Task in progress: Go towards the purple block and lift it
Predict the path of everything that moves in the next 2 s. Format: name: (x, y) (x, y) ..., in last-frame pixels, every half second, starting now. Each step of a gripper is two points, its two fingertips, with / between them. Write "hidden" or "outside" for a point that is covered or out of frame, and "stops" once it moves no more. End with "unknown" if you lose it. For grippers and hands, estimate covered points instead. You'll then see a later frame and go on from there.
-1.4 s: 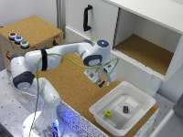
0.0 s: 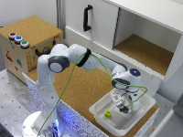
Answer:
gripper: (132, 108)/(127, 100) (129, 110)/(124, 101) stops

